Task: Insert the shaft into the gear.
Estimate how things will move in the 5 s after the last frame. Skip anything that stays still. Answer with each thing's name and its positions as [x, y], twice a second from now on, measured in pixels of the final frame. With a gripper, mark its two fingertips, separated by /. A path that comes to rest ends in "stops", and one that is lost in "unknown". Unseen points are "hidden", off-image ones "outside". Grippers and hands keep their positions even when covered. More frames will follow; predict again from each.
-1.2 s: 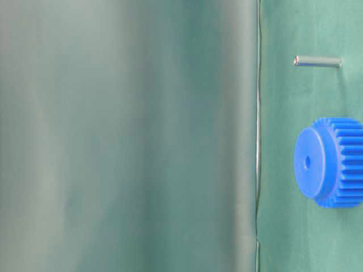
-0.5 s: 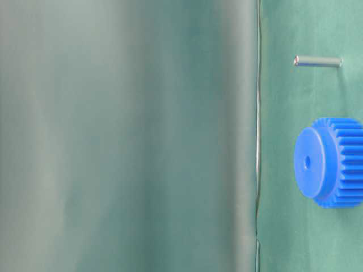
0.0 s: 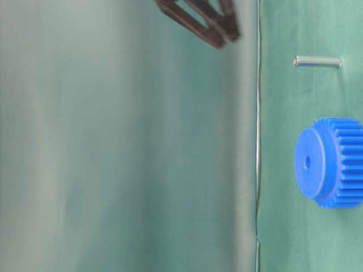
silver metal shaft: [318, 61] [318, 61] [318, 61] [294, 66] [265, 89] [250, 134] [245, 167] [287, 163] [312, 162] [320, 161] [322, 163]
black robot gripper: [236, 39]/[221, 45] [264, 50]/[253, 54] [291, 61]/[284, 63] [277, 71]/[273, 71] [247, 95]/[244, 94] [232, 141]/[229, 139] [228, 173]/[225, 172] [270, 170]/[266, 169] [295, 168]/[291, 167] [304, 167]/[299, 166] [307, 169]/[298, 166]

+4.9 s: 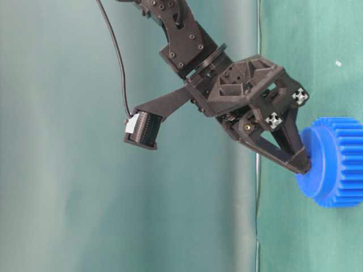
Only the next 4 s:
black robot gripper: [307, 170]/[303, 168] [304, 168]/[283, 162] [204, 131]/[192, 130] [155, 47]/[148, 57] [144, 14]/[139, 17] [146, 13]/[143, 12] stops

